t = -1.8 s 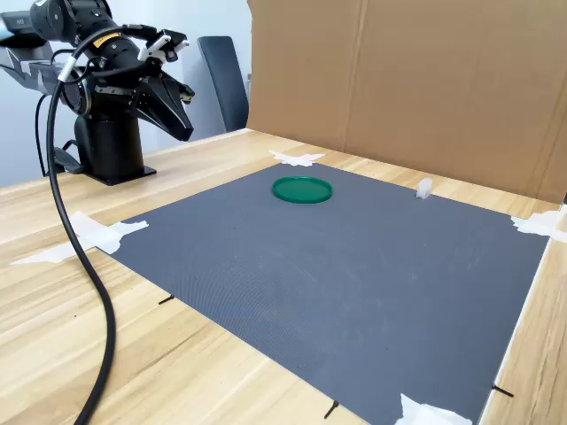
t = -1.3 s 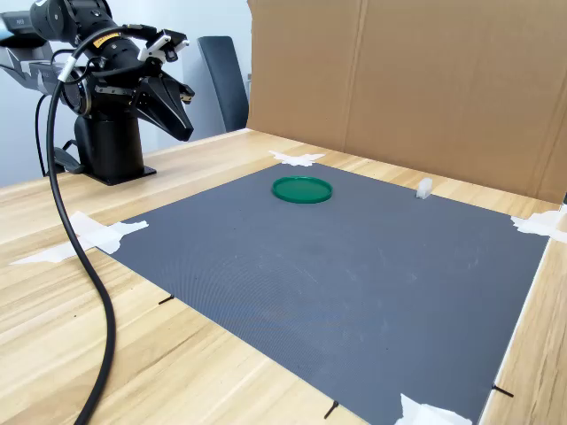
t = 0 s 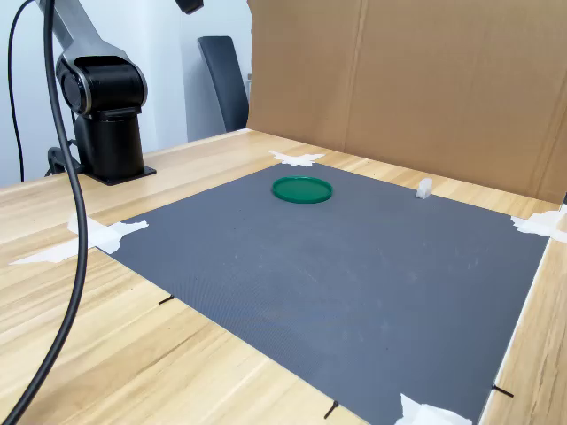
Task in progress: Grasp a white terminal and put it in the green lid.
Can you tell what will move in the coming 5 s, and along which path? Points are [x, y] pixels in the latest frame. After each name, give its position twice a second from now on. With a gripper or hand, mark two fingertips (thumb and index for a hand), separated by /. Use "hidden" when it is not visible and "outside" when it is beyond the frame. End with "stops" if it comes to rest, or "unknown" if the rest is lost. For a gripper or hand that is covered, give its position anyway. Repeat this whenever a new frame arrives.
black robot gripper: [193, 9]/[197, 10] outside outside outside outside outside [442, 32]/[451, 31] [431, 70]/[447, 70] [419, 96]/[454, 97] [413, 123]/[457, 126] [391, 159]/[430, 165]
operator's hand: outside outside outside outside outside outside outside outside outside [20, 90]/[133, 96] [11, 170]/[110, 213]

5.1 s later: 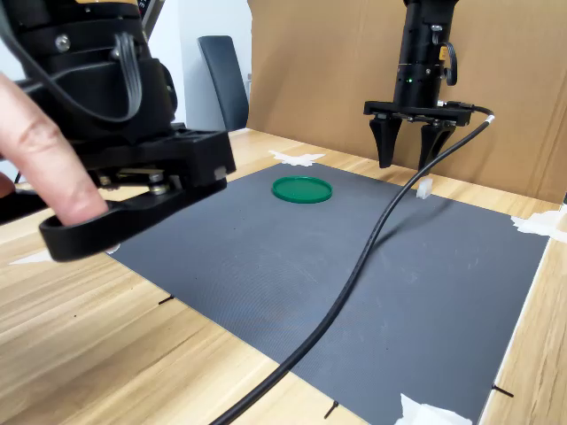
white terminal block: [424, 188] [424, 188] [424, 188] [424, 188] [424, 188] [424, 188] [425, 188] [413, 173] [390, 129] [354, 148] [318, 167]
black robot gripper: [385, 166]/[423, 173] [398, 162]/[438, 167] [411, 157]/[452, 162] [415, 165]/[457, 170] [407, 187]/[446, 192] [411, 191]/[439, 195] [416, 194]/[431, 197] [407, 181]/[418, 183] [386, 136]/[396, 138] [351, 154]/[361, 157] [316, 172]/[325, 175]
operator's hand: [9, 189]/[105, 243] [14, 180]/[117, 239] [20, 170]/[129, 236] [53, 193]/[184, 245] [46, 289]/[162, 340] [51, 295]/[145, 350] [57, 299]/[125, 354] [9, 237]/[61, 279] outside outside outside

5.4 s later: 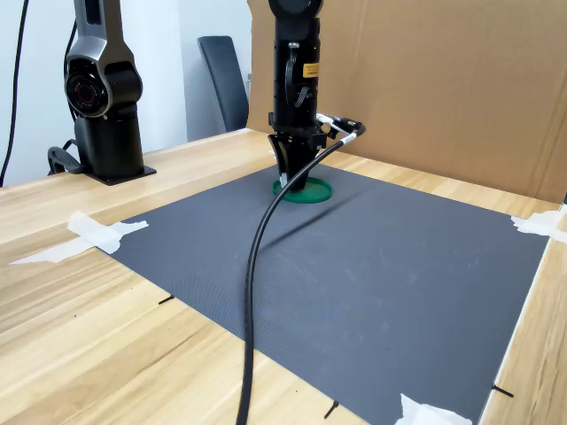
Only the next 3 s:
black robot gripper: [288, 187]/[297, 189] [299, 165]/[318, 175] [337, 120]/[344, 123] [358, 21]/[363, 21] [296, 47]/[301, 47] [235, 72]/[239, 74] [185, 93]/[189, 95]

